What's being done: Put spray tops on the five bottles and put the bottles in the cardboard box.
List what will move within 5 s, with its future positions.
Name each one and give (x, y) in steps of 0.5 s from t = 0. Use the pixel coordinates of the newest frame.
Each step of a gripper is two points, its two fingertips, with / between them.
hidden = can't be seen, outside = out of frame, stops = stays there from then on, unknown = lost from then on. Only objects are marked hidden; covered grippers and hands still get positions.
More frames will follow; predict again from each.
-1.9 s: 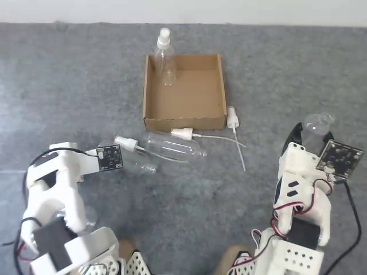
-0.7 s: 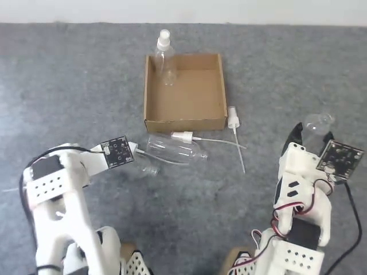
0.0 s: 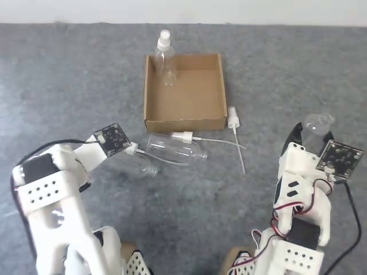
clear plastic bottle: (314, 133) (287, 131) (265, 132) (251, 137) (243, 139) (236, 140) (229, 142) (211, 150) (199, 158) stops
white spray top with tube: (48, 190) (56, 166) hidden (92, 110) (100, 103) (113, 92) (127, 81) (137, 79) (152, 84) (171, 91) (181, 98)
left gripper: (62, 175)/(68, 184) (62, 153)/(71, 161) (68, 135)/(80, 140) (80, 112)/(93, 114) (92, 94)/(107, 93) (102, 82)/(119, 79) (111, 69)/(131, 66) (119, 66)/(139, 61) (135, 70)/(156, 67) (159, 78)/(178, 77) (169, 85)/(187, 85)
right gripper: (300, 122)/(330, 131) (272, 126)/(302, 127) (250, 131)/(279, 126) (235, 136)/(264, 128) (227, 140)/(255, 131) (221, 142)/(248, 132) (214, 145)/(240, 133) (197, 157)/(220, 139) (185, 165)/(206, 145) stops

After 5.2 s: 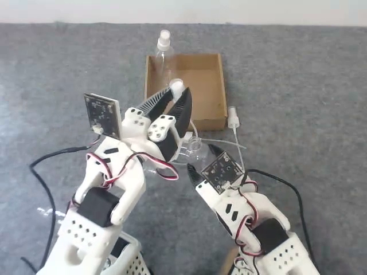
clear plastic bottle: (200, 156) (200, 156) (203, 156) (210, 157) (216, 154) (218, 152) (228, 148) (229, 147) (227, 148) (221, 153) (216, 155)
white spray top with tube: (182, 100) (184, 112) (191, 121) (203, 130) (206, 131) (210, 132) (224, 126) (227, 124) (225, 126) (218, 132) (213, 135)
left gripper: (170, 87)/(188, 87) (175, 100)/(192, 101) (182, 109)/(198, 111) (197, 118)/(211, 122) (199, 119)/(214, 124) (202, 121)/(219, 129) (194, 121)/(222, 133) (169, 112)/(197, 119) (146, 106)/(163, 106) (160, 110)/(175, 110) (186, 118)/(200, 122)
right gripper: (188, 163)/(209, 144) (188, 163)/(209, 144) (189, 163)/(210, 143) (194, 165)/(214, 143) (199, 161)/(220, 140) (201, 159)/(223, 139) (211, 149)/(236, 133) (214, 144)/(240, 131) (213, 146)/(238, 133) (207, 154)/(231, 139) (201, 157)/(224, 141)

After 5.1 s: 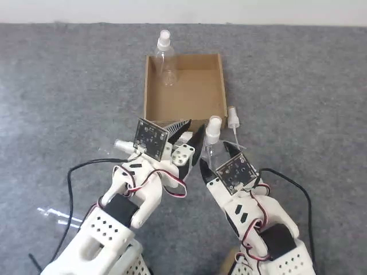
clear plastic bottle: (215, 156) (216, 153) (216, 151) (216, 148) (212, 142) (209, 128) (200, 108) (185, 86) (174, 77) (168, 79) (166, 82)
white spray top with tube: (212, 136) (221, 145) (226, 155) (226, 154) (228, 151) (228, 138) (222, 123) hidden hidden hidden hidden
left gripper: (191, 119)/(205, 124) (201, 124)/(213, 131) (207, 129)/(219, 136) (191, 124)/(204, 130) (137, 117)/(152, 117) (108, 108)/(124, 106) (104, 106)/(119, 103) (92, 105)/(107, 101) (87, 105)/(102, 101) stops
right gripper: (200, 158)/(223, 142) (201, 159)/(224, 142) (201, 159)/(223, 143) (203, 156)/(228, 140) (204, 152)/(229, 136) (202, 138)/(229, 120) (192, 115)/(218, 98) (177, 89)/(201, 76) (166, 82)/(188, 68) (160, 84)/(181, 70) (158, 87)/(178, 73)

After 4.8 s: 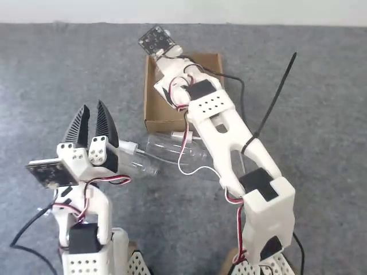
left gripper: (85, 104)/(100, 100) (85, 104)/(100, 100) (85, 104)/(100, 100) (85, 104)/(100, 100) (85, 104)/(100, 100) (84, 104)/(99, 100) (84, 104)/(99, 100) (85, 104)/(100, 100) (85, 105)/(100, 100) (76, 109)/(91, 104) (31, 134)/(42, 125)
right gripper: (158, 86)/(178, 72) (157, 89)/(176, 75) (157, 90)/(175, 76) (157, 90)/(175, 76) (157, 90)/(175, 76) (156, 91)/(176, 77) (157, 94)/(178, 78) (159, 96)/(181, 79) (163, 99)/(186, 81) (178, 101)/(201, 84) (198, 109)/(222, 93)

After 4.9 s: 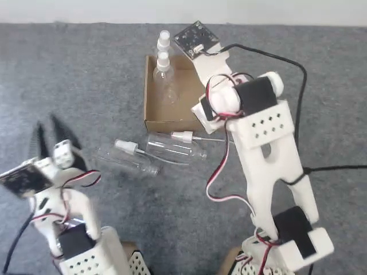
clear plastic bottle: (70, 220) (70, 220) (70, 220) (70, 220) (74, 215) (88, 202) (106, 184) (121, 171) (121, 171) (121, 171) hidden
clear plastic bottle: (128, 161) (128, 161) (128, 161) (128, 161) (128, 161) (128, 161) (132, 157) (137, 152) (137, 152) (137, 152) hidden
white spray top with tube: (136, 150) (136, 150) (136, 150) (136, 150) (136, 150) (136, 150) (141, 146) (147, 139) stops
left gripper: (39, 121)/(52, 114) (0, 182)/(1, 169) (11, 198)/(24, 188) (28, 217)/(39, 204) (38, 222)/(49, 209) (53, 209)/(67, 199) (70, 189)/(87, 182) (75, 169)/(94, 163) (59, 169)/(77, 161) (45, 176)/(61, 165) (39, 179)/(54, 167)
right gripper: (201, 106)/(225, 90) (185, 123)/(209, 105) (165, 152)/(186, 131) (173, 151)/(194, 132) (177, 152)/(197, 135) (177, 152)/(197, 135) (177, 152)/(197, 135) (177, 152)/(197, 135) (173, 156)/(193, 137) (162, 164)/(181, 142) (143, 171)/(160, 147)

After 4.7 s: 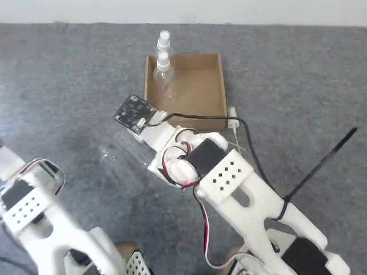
right gripper: (158, 167)/(177, 144) (132, 174)/(149, 150) (107, 181)/(122, 155) (108, 182)/(122, 158) (112, 182)/(126, 160) (117, 179)/(131, 161) (122, 179)/(136, 162) (133, 180)/(147, 164) (164, 187)/(179, 171) (190, 194)/(205, 178) (191, 198)/(206, 181)

